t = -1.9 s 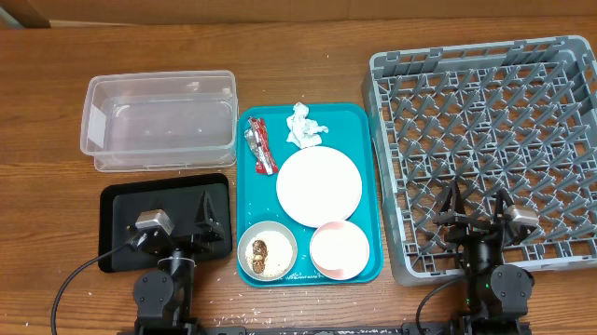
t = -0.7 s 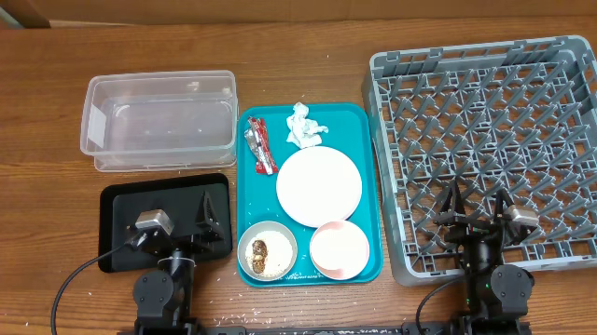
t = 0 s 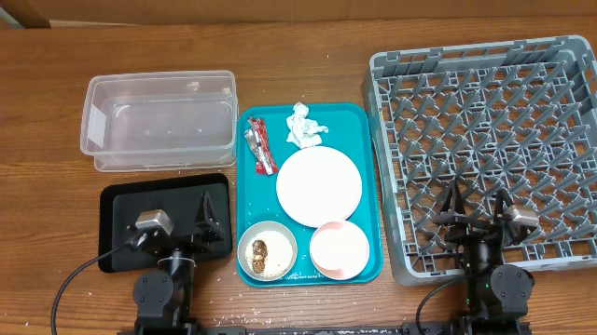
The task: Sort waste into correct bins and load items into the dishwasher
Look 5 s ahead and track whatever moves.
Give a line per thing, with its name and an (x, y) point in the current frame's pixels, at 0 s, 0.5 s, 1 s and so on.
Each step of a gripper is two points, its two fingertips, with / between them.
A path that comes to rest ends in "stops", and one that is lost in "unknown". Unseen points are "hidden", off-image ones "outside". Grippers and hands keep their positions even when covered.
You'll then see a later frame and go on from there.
white cup: (340, 247) (340, 247) (340, 247) (340, 247) (340, 247) (339, 244) (318, 207) (307, 175) (308, 173) (325, 173) (403, 162)
robot's left gripper: (161, 202)/(205, 193) (159, 202)/(202, 192) (183, 192)/(223, 194) (187, 171)/(234, 172) (266, 215)/(307, 226) (306, 232)/(328, 242) (306, 220)/(307, 220) (285, 163)/(285, 163) (296, 170)/(296, 170) (297, 171)/(304, 176) (241, 174)/(273, 166)
robot's right gripper: (454, 182)/(501, 191) (454, 181)/(502, 190) (426, 190)/(471, 183) (438, 153)/(486, 161) (418, 144)/(462, 157) (417, 155)/(460, 170) (417, 155)/(460, 170) (372, 174)/(388, 157) (319, 199)/(326, 161) (314, 192)/(321, 169) (418, 184)/(447, 184)

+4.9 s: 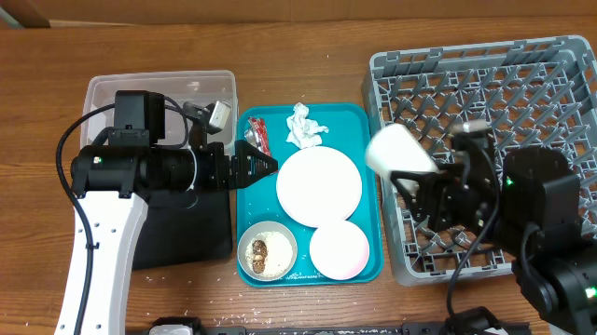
white cup: (399, 156) (419, 182) (421, 193) hidden hidden hidden (413, 189) stops
pink bowl: (340, 249) (340, 249) (340, 249) (340, 249) (338, 248) (335, 244) (339, 234) (448, 140) (513, 96) (495, 112) (477, 124)
robot's left gripper: (246, 173)/(276, 165) (218, 167)/(259, 161) (212, 177)/(255, 171) (191, 181)/(239, 175) (130, 209)/(185, 183) stops
robot's right gripper: (397, 175)/(424, 170) (426, 203)/(456, 210) (412, 193)/(446, 200) (388, 183)/(425, 182) (356, 239)/(378, 231) (362, 240)/(366, 238) (372, 227)/(372, 226) (483, 151)/(483, 151) (537, 122)/(537, 122) (519, 131)/(519, 131) (489, 138)/(499, 139)

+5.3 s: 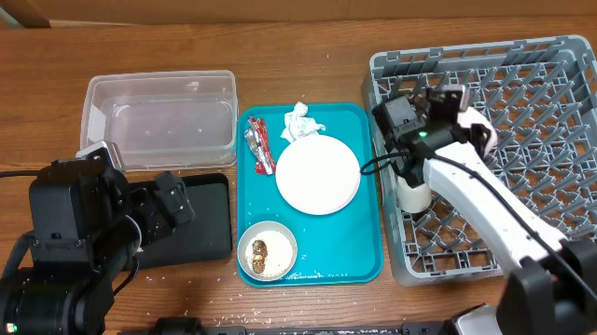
pink bowl: (471, 131) (459, 144) (457, 148) (458, 147) (462, 145) stops
pale pink plate: (318, 175) (318, 175) (318, 175) (317, 171) (315, 163) (346, 148) (424, 123) (503, 99) (529, 102) (522, 119) (522, 124)
robot's right gripper: (465, 136)/(494, 137) (340, 163)/(370, 163) (327, 203)/(350, 213) (342, 206)/(353, 213) (352, 201)/(352, 201) (371, 143)/(371, 143) (547, 113)/(547, 113) (559, 130)/(560, 130) (562, 118)/(563, 118) (515, 118)/(548, 124) (369, 144)/(399, 139)

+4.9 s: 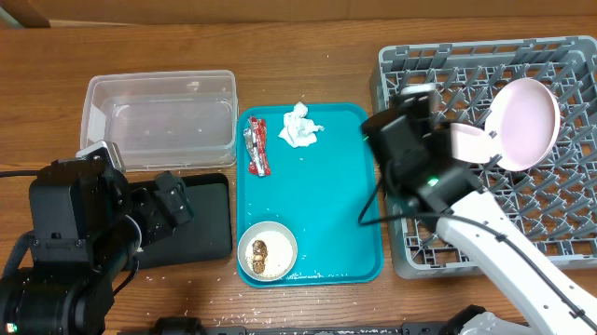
robot's right gripper: (407, 130)/(440, 126) (311, 169)/(335, 165) (288, 175)/(322, 166) (281, 151)/(317, 142) (302, 153)/(338, 145) (305, 170)/(333, 164) (358, 167)/(413, 137) (416, 203)/(479, 177) (448, 164)/(514, 159) (446, 182)/(500, 184) (432, 186)/(481, 187)

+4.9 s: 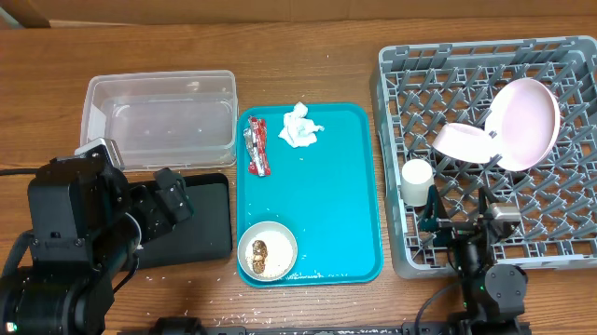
crumpled white napkin: (299, 127) (299, 127) (299, 127) (299, 127) (299, 127) (299, 127) hidden (200, 126) stops
red and silver wrapper: (257, 147) (257, 147) (257, 147) (257, 147) (257, 147) (257, 147) (257, 147) (257, 147) (257, 147) (246, 140) (194, 118)
robot's left gripper: (126, 207)/(181, 180) (126, 207)/(181, 180) (139, 200)/(191, 173) (258, 145)/(304, 140) (280, 132)/(314, 130) (292, 139)/(293, 139) (198, 101)/(221, 95) (231, 115)/(258, 114) (248, 154)/(270, 153) (258, 139)/(259, 139) (179, 120)/(211, 110)

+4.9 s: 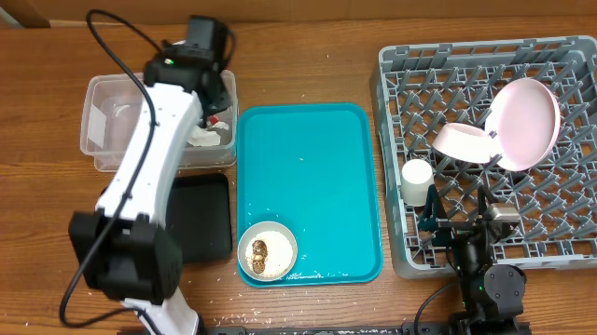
red and silver wrapper: (201, 114) (170, 135) stops
light grey bowl: (267, 250) (267, 250) (267, 250) (267, 244) (268, 238) (244, 225) (203, 207) (203, 205) (212, 197) (213, 198) (220, 192)
brown food piece: (259, 256) (259, 256) (259, 256) hidden hidden hidden hidden (191, 218) stops
robot's left gripper: (185, 111)/(208, 103) (215, 142)/(247, 138) (274, 229)/(298, 229) (289, 245)/(295, 245) (291, 243)/(292, 244) (292, 230)/(292, 230) (223, 195)/(223, 195) (213, 201)/(213, 201) (217, 192)/(217, 192) (212, 191)/(212, 191) (226, 197)/(226, 197)

